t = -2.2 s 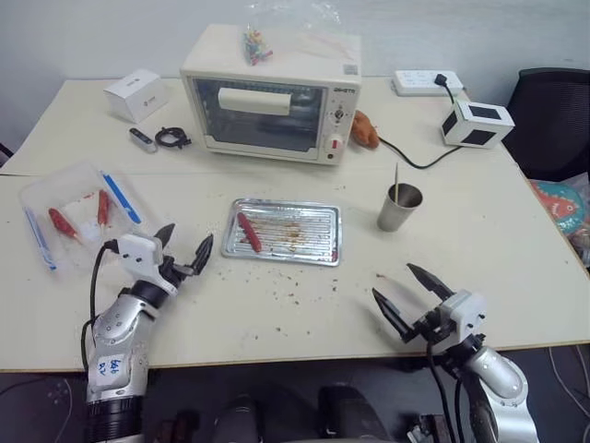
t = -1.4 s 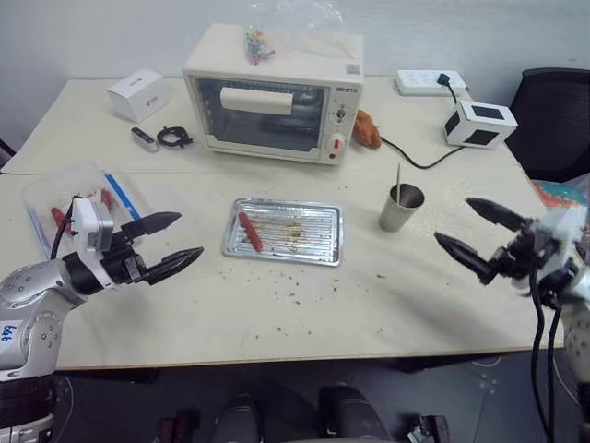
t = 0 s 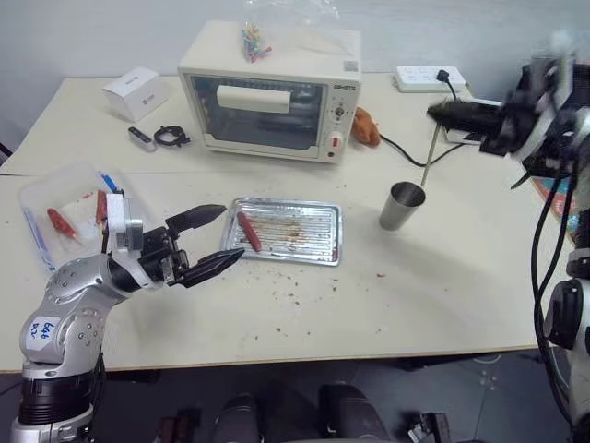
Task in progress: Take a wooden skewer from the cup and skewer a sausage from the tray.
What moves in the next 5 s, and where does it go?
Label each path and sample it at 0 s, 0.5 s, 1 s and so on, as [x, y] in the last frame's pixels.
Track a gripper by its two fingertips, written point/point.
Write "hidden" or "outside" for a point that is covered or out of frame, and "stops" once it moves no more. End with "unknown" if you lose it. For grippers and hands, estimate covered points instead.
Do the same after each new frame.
wooden skewer: [433, 144] [351, 121] [320, 153] [307, 157] [263, 173] [163, 241] [155, 248] [158, 244] [160, 240] [180, 251] [216, 271]
red sausage: [249, 232] [254, 231] [252, 232] [252, 232] [253, 232] [252, 232] [247, 232] [242, 232] [241, 232] [270, 243] [306, 263]
left gripper: [227, 208]/[245, 249] [267, 167]/[292, 210] [290, 148]/[317, 183] [299, 157]/[302, 163] [257, 172]/[260, 177] [161, 238]/[164, 242] [154, 246]/[157, 250] [159, 240]/[161, 245] [161, 235]/[164, 240] [180, 246]/[183, 250] [216, 268]/[218, 273]
right gripper: [428, 113]/[430, 108] [368, 77]/[371, 70] [338, 112]/[343, 105] [333, 128]/[335, 121] [350, 177]/[354, 162] [382, 284]/[388, 238] [300, 264]/[309, 221] [259, 251]/[270, 222] [239, 242]/[249, 224] [273, 251]/[275, 238] [308, 269]/[307, 256]

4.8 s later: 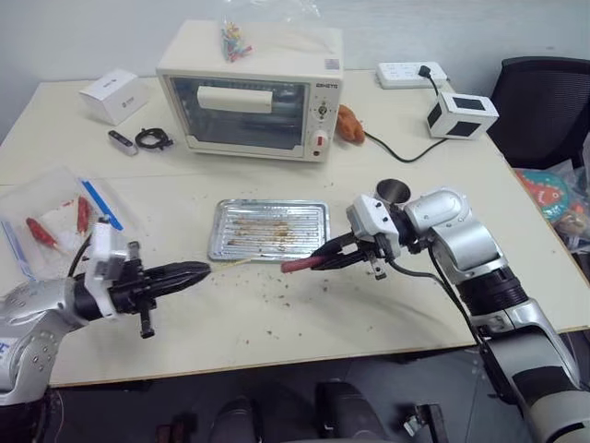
wooden skewer: [209, 269] [227, 274] [228, 274] [231, 274] [228, 271] [230, 268] stops
left gripper: [209, 266]/[211, 270] [227, 270]/[228, 276] [229, 270]/[229, 275] [231, 269]/[232, 275] [228, 267]/[229, 272] [230, 264]/[231, 269] stops

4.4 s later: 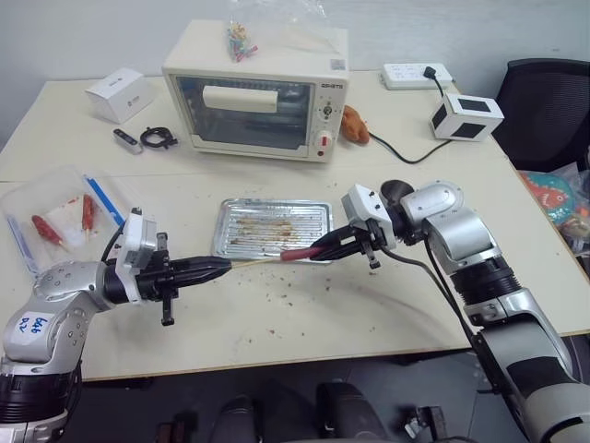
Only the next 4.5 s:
wooden skewer: [230, 267] [230, 266] [230, 265] [229, 265] [226, 266] [231, 268] [244, 267] [250, 258] [244, 259] [144, 216]
red sausage: [309, 253] [308, 253] [307, 253] [307, 253] [308, 255] [307, 255] [300, 256] [294, 251] [284, 252] [174, 190]
left gripper: [230, 262]/[231, 268] [230, 261]/[231, 267] [230, 261]/[231, 266] [230, 260]/[230, 266] [227, 262]/[227, 267] [232, 263]/[233, 268] [244, 262]/[245, 268] [251, 253]/[251, 258] [244, 254]/[244, 260] [143, 213]/[146, 217]
right gripper: [310, 259]/[311, 246] [309, 259]/[310, 246] [308, 259]/[309, 246] [307, 260]/[308, 246] [308, 261]/[309, 248] [307, 262]/[308, 248] [301, 263]/[301, 249] [296, 258]/[298, 245] [297, 271]/[293, 244] [338, 256]/[343, 213]

